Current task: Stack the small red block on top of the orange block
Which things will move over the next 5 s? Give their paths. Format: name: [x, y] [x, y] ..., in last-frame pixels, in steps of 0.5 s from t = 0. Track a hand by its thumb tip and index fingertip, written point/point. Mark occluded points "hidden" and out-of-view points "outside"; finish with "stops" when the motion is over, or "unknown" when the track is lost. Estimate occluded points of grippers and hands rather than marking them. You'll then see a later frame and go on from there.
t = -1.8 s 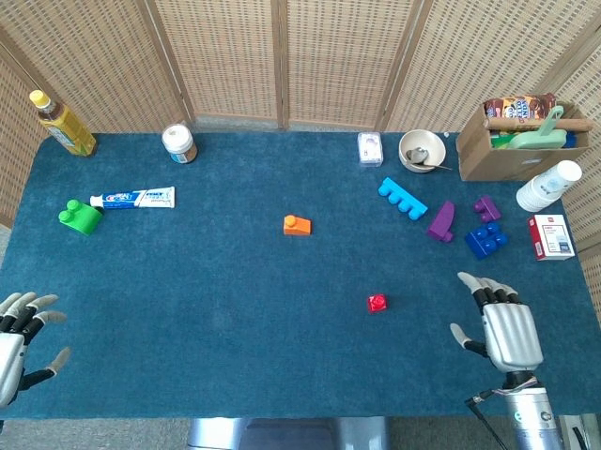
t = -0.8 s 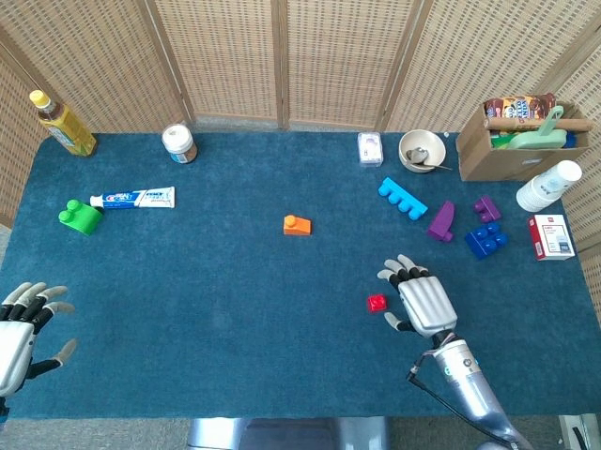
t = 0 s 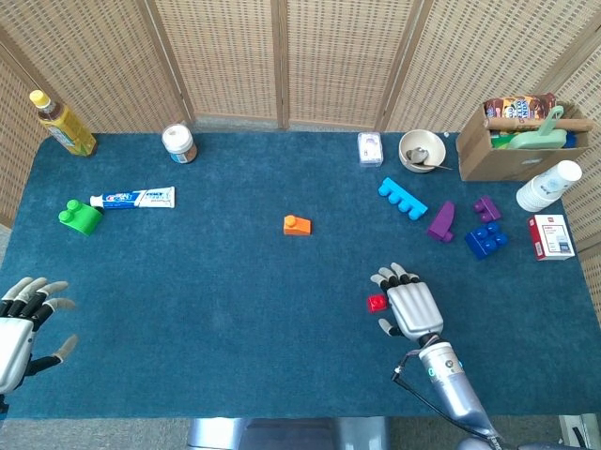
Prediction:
small red block: [377, 303] [377, 303] [377, 303] [377, 303] [376, 305] [375, 307] [373, 304] [363, 292] [341, 272] [325, 253] [311, 236]
left robot hand: [75, 337]/[75, 306] [73, 337]/[72, 307] [70, 337]/[69, 307] [67, 337]/[66, 306] [64, 337]/[62, 306] [62, 337]/[60, 307] [65, 337]/[63, 307] [71, 339]/[70, 307] [72, 339]/[71, 308] [71, 342]/[70, 311] [71, 344]/[70, 313]
right robot hand: [380, 321]/[372, 278] [379, 322]/[370, 281] [381, 320]/[372, 287] [385, 320]/[374, 293] [382, 319]/[372, 296] [379, 317]/[371, 299] [375, 314]/[369, 296] [363, 301]/[360, 283] [343, 281]/[339, 263] [328, 263]/[322, 244] [315, 246]/[306, 227]

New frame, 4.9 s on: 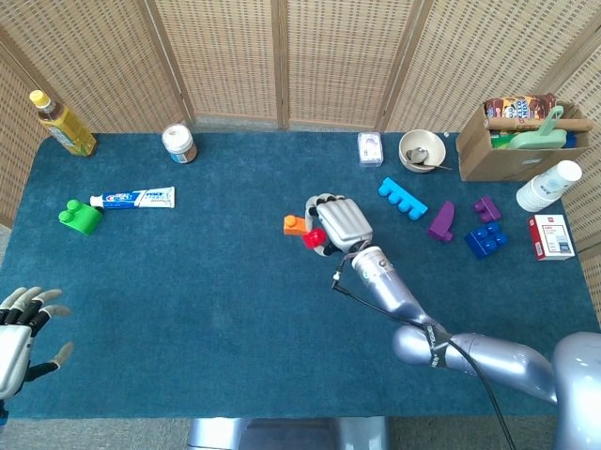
small red block: [314, 238] [300, 230] [297, 220] [294, 219] stops
left robot hand: [70, 344]/[69, 313] [74, 343]/[73, 313] [73, 343]/[71, 313] [74, 342]/[72, 312] [73, 343]/[71, 313] [70, 343]/[69, 313] [71, 343]/[70, 314] [73, 343]/[72, 314] [76, 344]/[74, 313] [82, 347]/[81, 316] [88, 344]/[88, 313]
right robot hand: [317, 247]/[309, 229] [305, 239]/[296, 220] [301, 230]/[292, 211] [299, 228]/[289, 210] [295, 229]/[285, 211] [296, 228]/[286, 211] [297, 227]/[285, 208] [303, 223]/[290, 200] [311, 216]/[300, 188] [348, 208]/[342, 179] [393, 217]/[387, 185]

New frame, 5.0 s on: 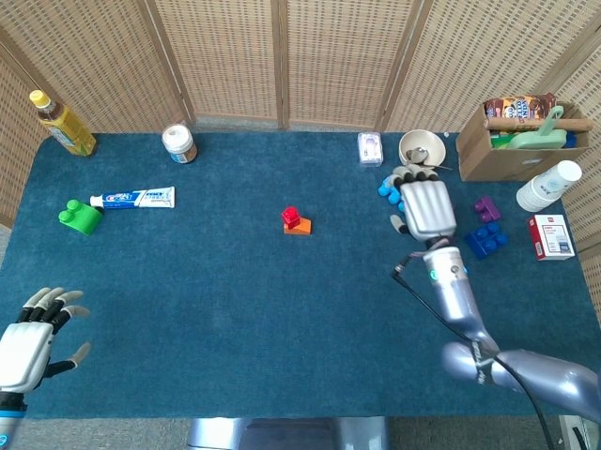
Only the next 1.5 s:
left robot hand: [88, 344]/[88, 313] [88, 343]/[87, 313] [84, 349]/[82, 320] [81, 354]/[78, 324]
right robot hand: [393, 217]/[387, 185] [450, 258]/[445, 227] [494, 293]/[495, 264] [504, 309]/[507, 280]

